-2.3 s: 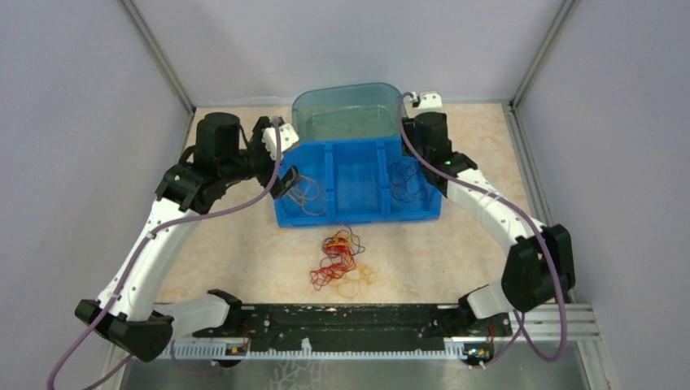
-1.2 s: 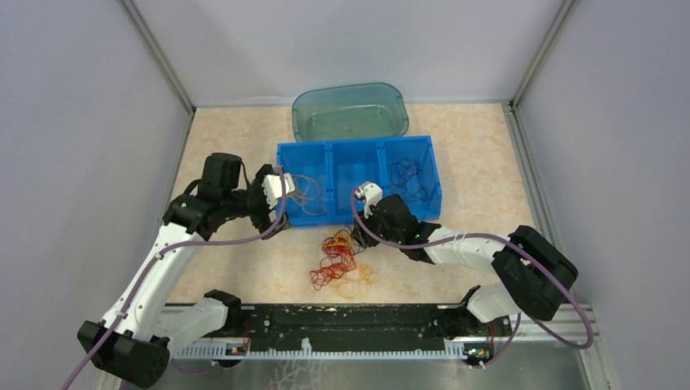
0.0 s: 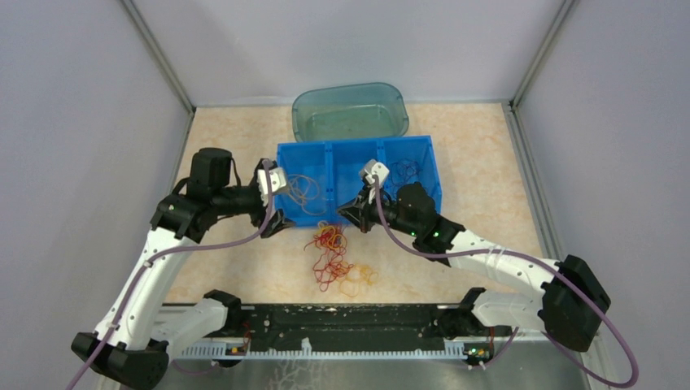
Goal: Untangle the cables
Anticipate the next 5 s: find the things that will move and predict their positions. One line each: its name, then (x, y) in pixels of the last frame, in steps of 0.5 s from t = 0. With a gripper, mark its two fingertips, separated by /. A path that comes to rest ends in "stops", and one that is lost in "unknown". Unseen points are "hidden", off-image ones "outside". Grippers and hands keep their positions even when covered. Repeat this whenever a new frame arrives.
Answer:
purple cable: (333, 236) (326, 239) (319, 242) (313, 242) (306, 231) (307, 226) (306, 221) (298, 214) (294, 212) (295, 210) (291, 199)
yellow cable: (356, 279) (356, 277) (357, 276) (357, 274) (355, 271) (354, 270) (353, 268) (353, 263) stops
yellow cable: (329, 236) (315, 244) (301, 259) (292, 281) stops
red cable: (330, 261) (324, 258) (318, 257) (312, 259) (309, 247) (309, 249) (310, 251) (306, 251) (308, 259) stops
red cable: (330, 255) (325, 254) (319, 254) (314, 257) (311, 245) (312, 247) (312, 249) (308, 250) (311, 257) stops
robot's left gripper: (287, 190)/(296, 223) (299, 195)/(306, 226) (307, 203)/(310, 233) (312, 217)/(312, 217) (310, 200)/(310, 200) (310, 197)/(310, 197) (307, 188)/(307, 188) (296, 168)/(296, 168) (295, 176)/(295, 176) (297, 173)/(297, 173) (287, 153)/(287, 153)
robot's right gripper: (336, 210)/(336, 209) (315, 206)/(315, 205) (304, 207)/(304, 206) (298, 207)/(299, 205) (315, 218)/(325, 198) (297, 208)/(304, 196) (295, 232)/(300, 223) (308, 245)/(313, 238) (312, 239)/(326, 217) (286, 234)/(295, 212) (279, 233)/(285, 221)

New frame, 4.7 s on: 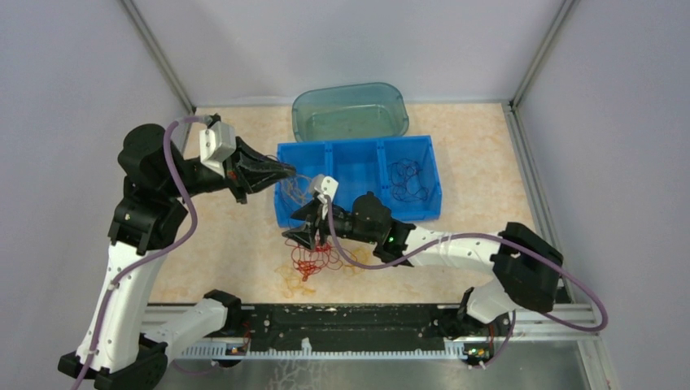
purple cable: (295, 208) (288, 192) (252, 155) (282, 180) (286, 208) (301, 208) (394, 169) (403, 180) (405, 185) stops
red cable: (312, 259) (301, 256) (295, 266) (303, 265) stops
robot's left gripper: (295, 170)/(295, 170) (282, 141)/(282, 141) (239, 82)/(239, 82) (266, 114)/(266, 114) (283, 147)/(283, 147) (290, 157)/(293, 166) (288, 158)/(304, 189) (283, 164)/(300, 195) (282, 166)/(299, 197) (282, 171)/(299, 201) (281, 173)/(297, 204)
robot's right gripper: (282, 232)/(289, 216) (280, 234)/(286, 223) (307, 255)/(312, 247) (303, 214)/(321, 187) (286, 204)/(298, 177) (291, 189)/(291, 188) (387, 138)/(387, 138) (416, 143)/(416, 143) (413, 156)/(429, 154) (352, 203)/(367, 193) (356, 247)/(366, 240)

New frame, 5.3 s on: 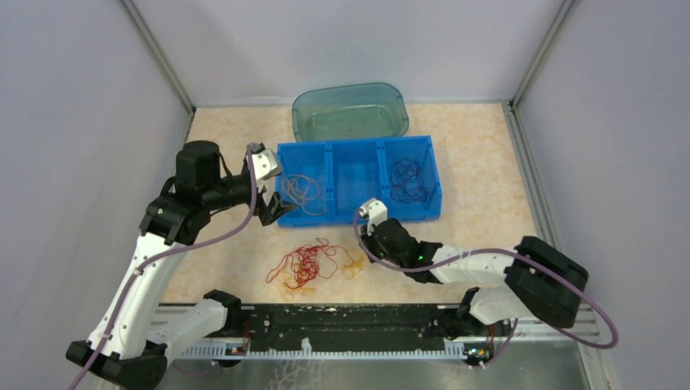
yellow cable: (353, 262) (335, 244) (317, 232) (307, 225) (299, 216) (296, 207) (305, 185) stops
robot's left gripper: (283, 174)/(297, 205) (295, 194)/(303, 222) (303, 204)/(307, 237) (314, 219)/(314, 220) (310, 200)/(310, 200) (308, 191)/(308, 191) (306, 159)/(306, 159) (308, 159)/(308, 159) (288, 146)/(305, 167) (267, 150)/(286, 178) (258, 175)/(275, 202)
robot's right gripper: (360, 243)/(361, 243) (340, 212)/(340, 211) (313, 198)/(314, 198) (306, 197)/(306, 196) (321, 218)/(334, 193) (300, 231)/(311, 210) (331, 233)/(352, 214) (348, 220)/(372, 205) (350, 224)/(374, 208) (316, 253)/(328, 225) (303, 266)/(306, 256)

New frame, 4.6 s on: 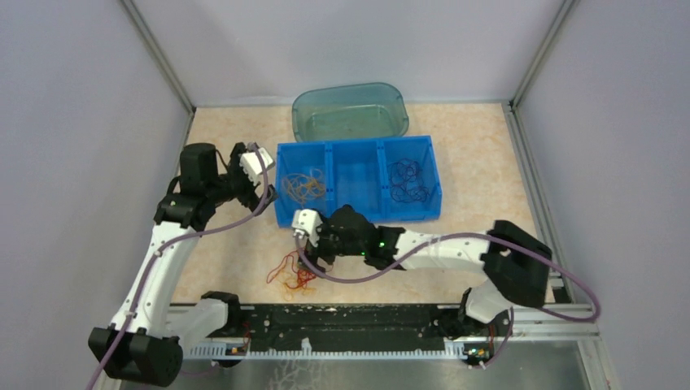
yellow cable: (296, 283) (304, 289) (306, 289) (306, 287) (307, 277) (312, 246) (313, 240) (312, 246) (311, 242) (310, 228) (309, 214)
red cable: (298, 266) (306, 267) (309, 264) (313, 259) (316, 256) (322, 254) (324, 257) (321, 260) stops
red cable: (309, 262) (314, 263) (316, 259) (318, 253) (321, 251) (325, 253) (326, 259) (324, 261) (322, 261) stops
robot's left gripper: (259, 167)/(279, 194) (262, 181)/(276, 211) (288, 241)/(283, 272) (285, 227)/(288, 258) (269, 204)/(279, 232) (268, 194)/(278, 224) (275, 210)/(280, 243) (302, 225)/(300, 255) (305, 229)/(305, 240) (305, 233)/(305, 233) (307, 207)/(307, 207)
robot's right gripper: (298, 266)/(306, 236) (315, 256)/(316, 254) (317, 241)/(324, 236) (303, 282)/(305, 263) (307, 301)/(305, 292) (308, 260)/(308, 259) (311, 234)/(311, 233) (304, 234)/(304, 234) (303, 235)/(303, 235) (307, 231)/(309, 219) (324, 233)/(332, 209)

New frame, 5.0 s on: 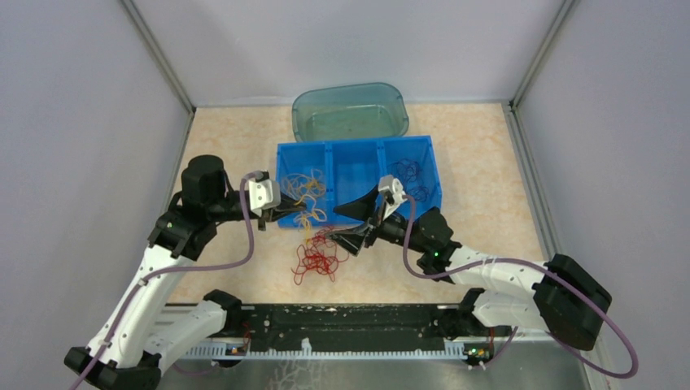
yellow cable: (309, 213) (308, 202) (311, 183) stops
robot's left gripper: (307, 207)/(307, 207) (308, 194)/(308, 194) (306, 165)/(306, 165) (294, 164)/(301, 172) (286, 142)/(305, 167) (279, 169)/(295, 197) (271, 167)/(292, 189) (268, 164)/(290, 187) (287, 204)/(293, 237) (296, 220)/(298, 243) (299, 224)/(299, 224)
robot's right gripper: (325, 232)/(332, 209) (297, 234)/(306, 212) (335, 226)/(355, 212) (353, 218)/(375, 207) (353, 221)/(379, 207) (317, 270)/(325, 241) (304, 275)/(301, 253) (302, 252)/(302, 252) (308, 229)/(308, 228) (304, 229)/(305, 228) (299, 229)/(300, 227)

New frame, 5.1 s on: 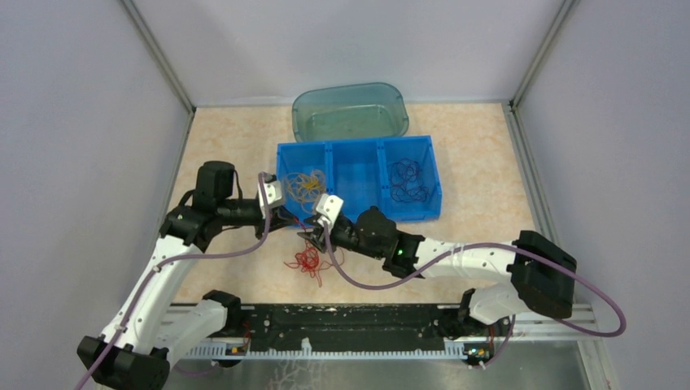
red cable: (308, 253) (307, 241) (300, 216) (292, 194) (284, 188) (303, 177) (338, 167) (361, 172) (357, 173) (356, 180) (356, 183)
robot's left gripper: (299, 221)/(299, 221) (299, 206)/(299, 206) (293, 182)/(293, 182) (275, 149)/(275, 149) (268, 128)/(268, 128) (289, 124)/(289, 124) (337, 121)/(337, 121) (358, 128)/(358, 128) (340, 118)/(354, 144) (267, 137)/(286, 164) (228, 148)/(253, 171)
robot's right gripper: (298, 231)/(303, 220) (299, 231)/(310, 211) (287, 236)/(295, 220) (291, 239)/(294, 233) (310, 250)/(316, 241) (331, 211)/(351, 197) (378, 193)/(402, 190) (394, 188)/(418, 188) (378, 197)/(404, 191) (328, 272)/(331, 249) (323, 283)/(318, 264)

